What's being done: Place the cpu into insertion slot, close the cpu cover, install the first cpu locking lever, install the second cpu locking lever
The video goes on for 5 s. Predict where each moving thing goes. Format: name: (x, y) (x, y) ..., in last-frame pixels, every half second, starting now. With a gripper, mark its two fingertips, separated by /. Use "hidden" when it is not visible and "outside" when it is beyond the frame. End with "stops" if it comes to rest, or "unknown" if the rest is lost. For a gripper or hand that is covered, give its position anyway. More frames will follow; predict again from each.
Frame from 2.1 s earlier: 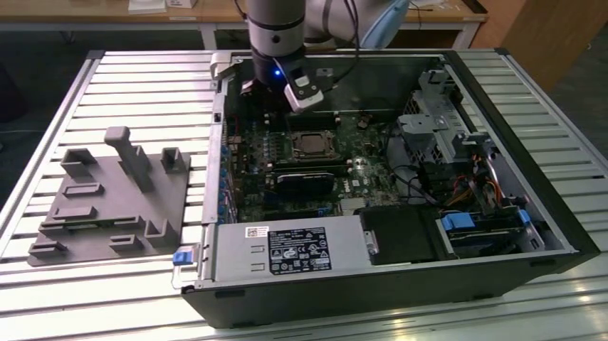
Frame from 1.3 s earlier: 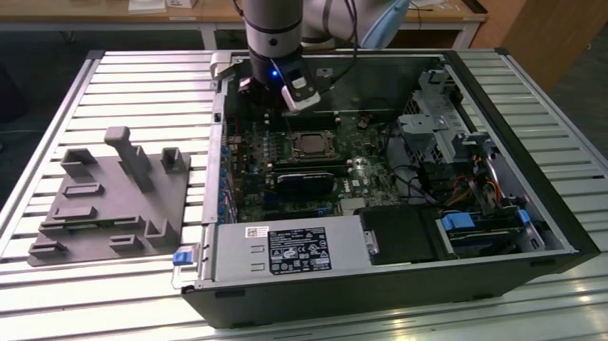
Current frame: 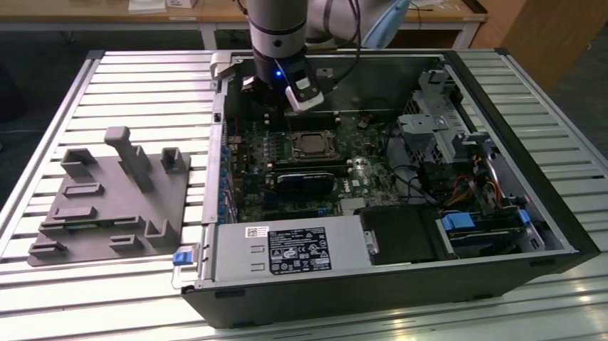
metal cpu locking lever: (289, 119) (296, 120) (306, 123) stops
gripper: (282, 121)/(282, 121) (288, 120)/(288, 120) (294, 120)/(294, 120) (297, 120)/(297, 120) (297, 120)/(297, 120) (298, 121)/(298, 121) (300, 122)/(300, 122) (305, 121)/(305, 121) (309, 122)/(309, 122) stops

